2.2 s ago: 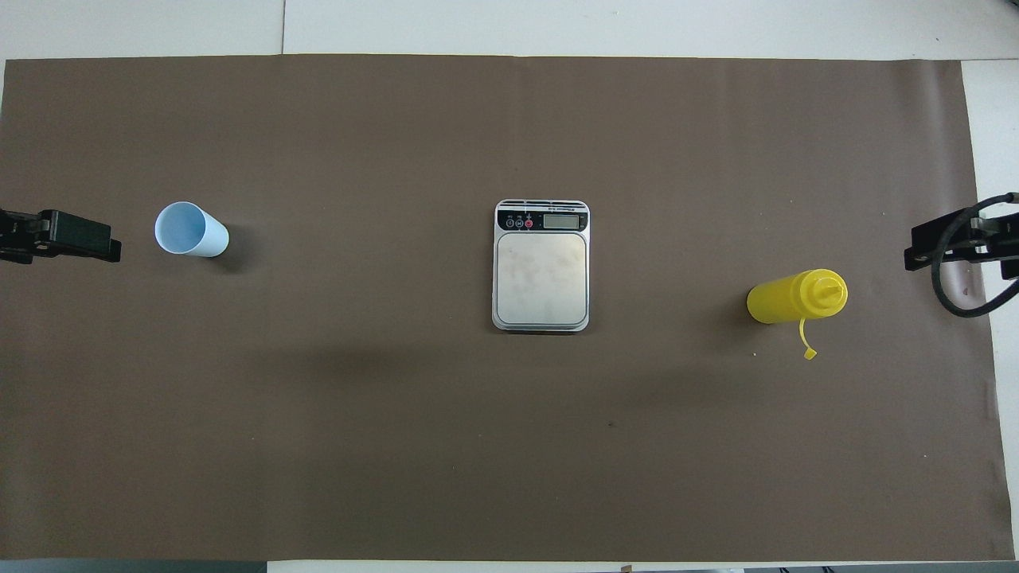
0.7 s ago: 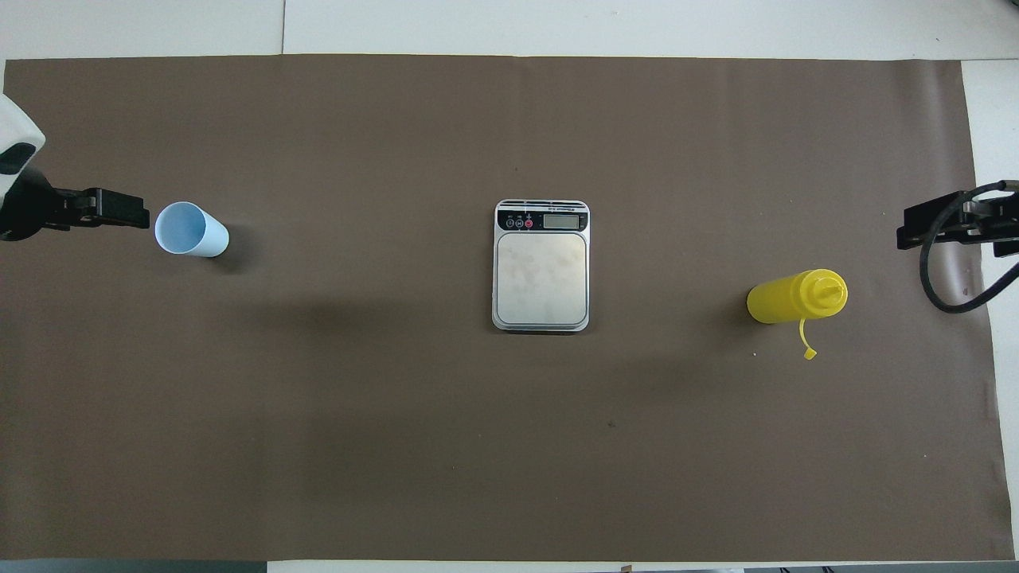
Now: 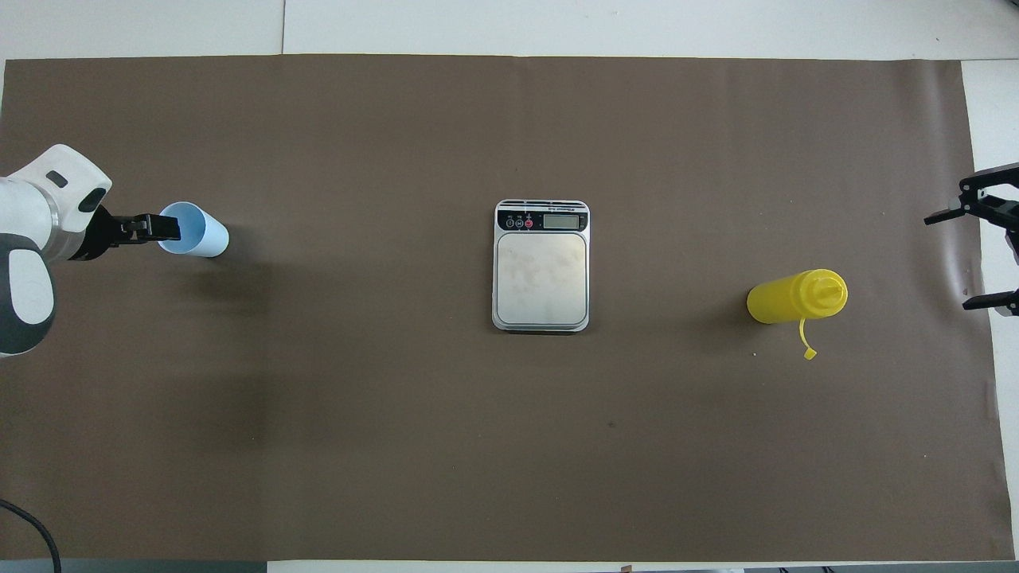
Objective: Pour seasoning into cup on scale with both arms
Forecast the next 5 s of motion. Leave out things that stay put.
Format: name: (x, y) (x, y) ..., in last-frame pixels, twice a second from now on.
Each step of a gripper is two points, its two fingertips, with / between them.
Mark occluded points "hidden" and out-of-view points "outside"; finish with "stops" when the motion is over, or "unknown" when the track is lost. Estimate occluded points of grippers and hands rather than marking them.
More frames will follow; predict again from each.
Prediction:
light blue cup: (193, 231) (193, 231) (206, 228) (271, 230) (418, 242) (497, 252) (526, 254) (534, 253) stops
robot's left gripper: (171, 229)/(113, 236) (173, 229)/(137, 234) (163, 229)/(160, 230) (235, 222)/(233, 223) (408, 251)/(405, 252) (476, 254)/(474, 255) (503, 256)/(501, 257) (511, 257)/(508, 258) (529, 251)/(501, 261) (517, 244)/(454, 266) (387, 235)/(321, 245)
robot's right gripper: (970, 299)/(934, 221) (959, 293)/(951, 217) (913, 304)/(905, 236) (883, 320)/(872, 259) (839, 316)/(832, 256) (817, 321)/(810, 263) (803, 321)/(795, 263) (793, 323)/(784, 264) (789, 322)/(780, 265) (787, 321)/(779, 266) (782, 312)/(776, 274)

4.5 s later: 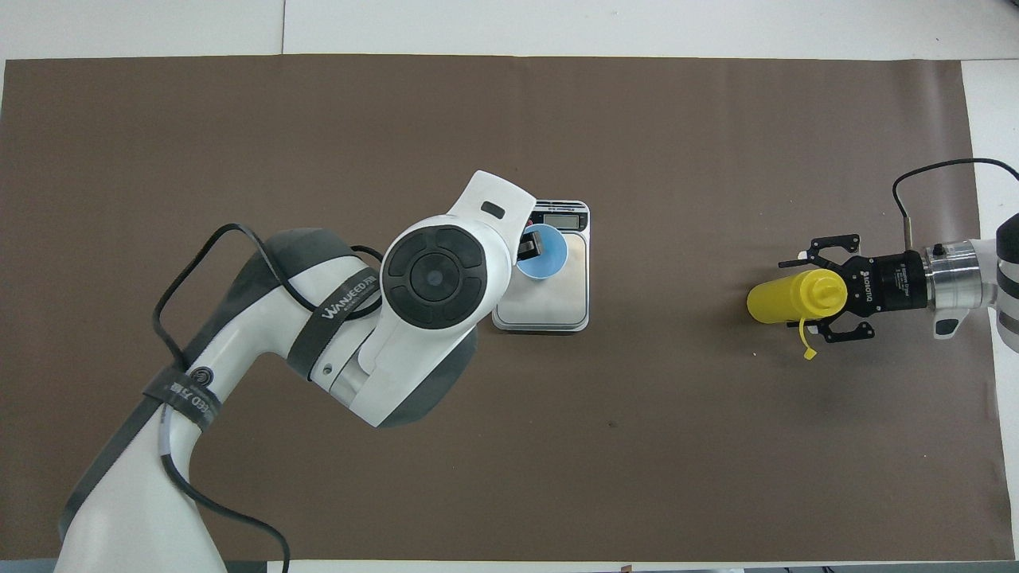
yellow squeeze bottle: (798, 296) (785, 280) (773, 264) (715, 243) (658, 245) (622, 245) (610, 244) (604, 246) (597, 247) (592, 247) hidden
robot's left gripper: (513, 245)/(450, 266) (381, 233)/(315, 243) (264, 225)/(195, 229) (169, 237)/(90, 235) (121, 241)/(34, 238) (111, 249)/(24, 248) stops
robot's right gripper: (787, 320)/(779, 266) (782, 312)/(776, 274) (763, 287)/(759, 255) (709, 263)/(706, 229) (657, 271)/(655, 238) (645, 270)/(641, 237) (644, 254)/(636, 223) (647, 259)/(638, 229) (646, 266)/(637, 236) (650, 257)/(643, 226) (654, 256)/(648, 225)

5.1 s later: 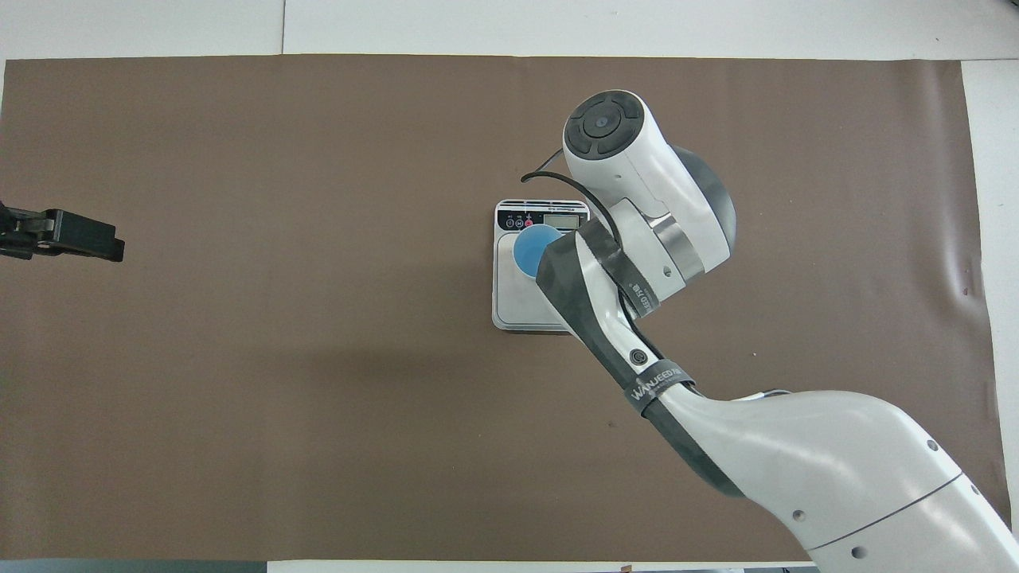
yellow squeeze bottle: hidden hidden hidden (787, 253) (833, 279) (822, 290) (816, 282) stops
robot's right gripper: (654, 257)/(647, 226) (658, 260)/(652, 229) (686, 247)/(677, 215) (778, 272)/(764, 237) (818, 297)/(813, 261) (805, 304)/(806, 271) (802, 292)/(804, 260) (795, 295)/(797, 263) (796, 297)/(797, 261) (803, 308)/(806, 249) (816, 315)/(819, 256)

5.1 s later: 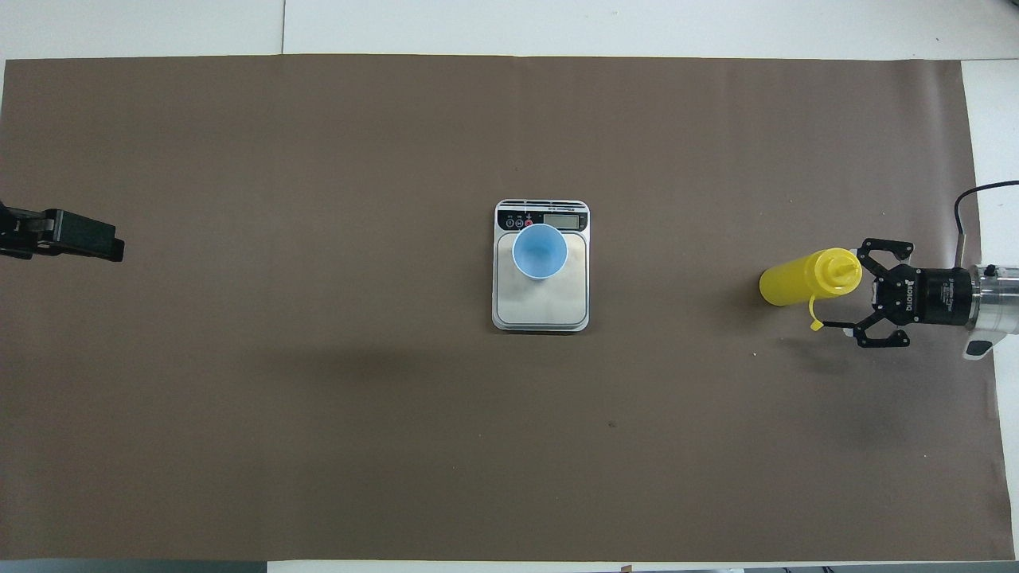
robot's right gripper: (823, 319)/(826, 260) (871, 332)/(870, 271) (949, 329)/(936, 260) (983, 297)/(945, 228) (974, 281)/(913, 220) (952, 261)/(888, 205) (1003, 252)/(916, 232) (996, 260)/(908, 253) stops

